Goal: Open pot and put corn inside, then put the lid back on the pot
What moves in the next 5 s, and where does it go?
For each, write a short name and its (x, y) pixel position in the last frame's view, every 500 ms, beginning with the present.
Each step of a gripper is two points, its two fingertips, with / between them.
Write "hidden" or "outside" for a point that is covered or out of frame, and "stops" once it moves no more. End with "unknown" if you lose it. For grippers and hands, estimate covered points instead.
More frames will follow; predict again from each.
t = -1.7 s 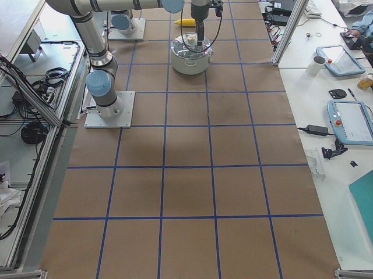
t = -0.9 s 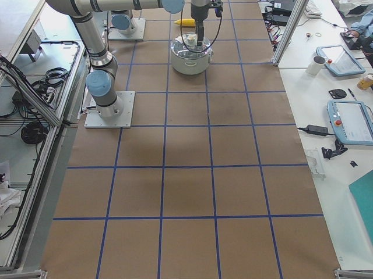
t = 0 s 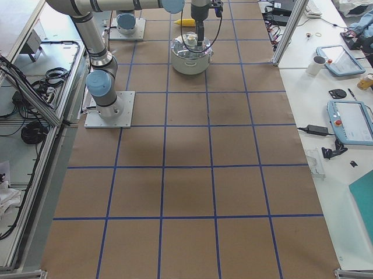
robot's left gripper: outside/(201, 4) (197, 10)/(197, 16) (194, 14)/(194, 21) (193, 18)/(193, 25) (192, 21)/(192, 24) (192, 15)/(192, 18) outside outside outside outside outside
robot's right gripper: (198, 34)/(200, 46) (198, 34)/(200, 46) (198, 34)/(200, 46) (198, 34)/(200, 46) (198, 34)/(200, 46) (200, 33)/(201, 44) (198, 25)/(198, 35) (195, 29)/(194, 38) (194, 32)/(194, 41) (193, 35)/(192, 43) (193, 38)/(192, 43)

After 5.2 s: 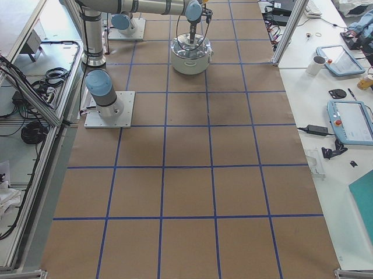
yellow corn cob: (193, 4) (191, 11) (188, 18) (186, 25) (187, 31) (188, 38) (189, 44) (189, 48) (190, 53) stops
glass pot lid: (191, 46) (195, 48) (200, 50) (204, 52) (204, 55) stops
robot's left gripper: outside/(201, 2) (198, 5)/(198, 7) (192, 12)/(191, 15) (192, 22)/(191, 25) (193, 30)/(192, 32) (195, 40)/(194, 42) (197, 41)/(195, 44) (204, 29)/(200, 37) (214, 11)/(212, 19) outside outside
robot's right gripper: (193, 39)/(192, 43) (194, 34)/(194, 39) (197, 31)/(197, 37) (205, 42)/(206, 48) (207, 48)/(208, 55) stops

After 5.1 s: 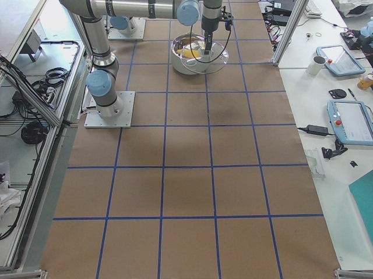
glass pot lid: (204, 57) (198, 46) (194, 42) (191, 42) stops
robot's right gripper: (207, 48)/(207, 54) (200, 36)/(200, 41) (196, 31)/(195, 36) (193, 34)/(193, 38) (193, 35)/(192, 40) stops

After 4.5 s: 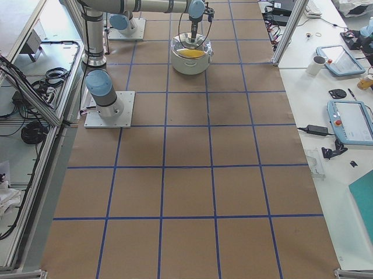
robot's right gripper: (193, 37)/(193, 42) (193, 37)/(193, 42) (193, 37)/(193, 42) (193, 37)/(192, 42) (193, 38)/(192, 43) (193, 37)/(192, 43) (194, 32)/(193, 41) (196, 22)/(195, 32) (206, 27)/(205, 38) (211, 35)/(209, 47) (211, 35)/(209, 46)

